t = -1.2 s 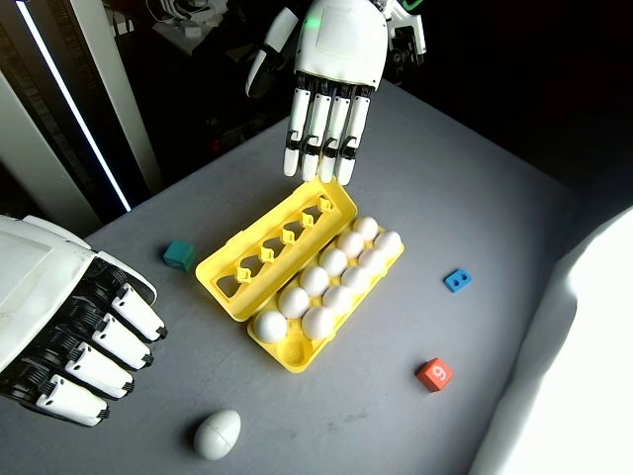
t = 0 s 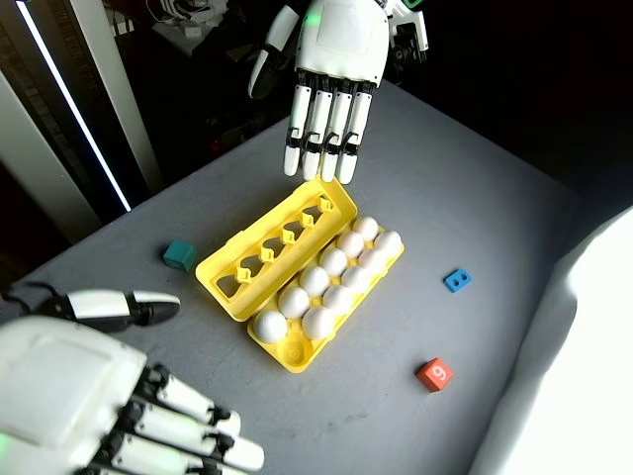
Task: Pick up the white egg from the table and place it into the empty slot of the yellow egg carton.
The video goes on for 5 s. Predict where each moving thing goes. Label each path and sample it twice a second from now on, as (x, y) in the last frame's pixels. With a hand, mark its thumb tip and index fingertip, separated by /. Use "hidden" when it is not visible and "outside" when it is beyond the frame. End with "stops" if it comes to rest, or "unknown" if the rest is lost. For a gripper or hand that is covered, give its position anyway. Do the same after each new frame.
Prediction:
white egg: (218, 434) (218, 434) (218, 434) (218, 434) (219, 434) (220, 434) (263, 394) (294, 355) (299, 341) (299, 333) hidden
left robot hand: (178, 306)/(233, 424) (197, 350)/(248, 443) (199, 383)/(245, 459) (204, 402)/(239, 461) (209, 407)/(237, 456) (210, 408)/(236, 453) (249, 371)/(277, 410) (279, 334)/(308, 370) (288, 318)/(314, 356) (291, 308)/(315, 348) (300, 290)/(342, 350)

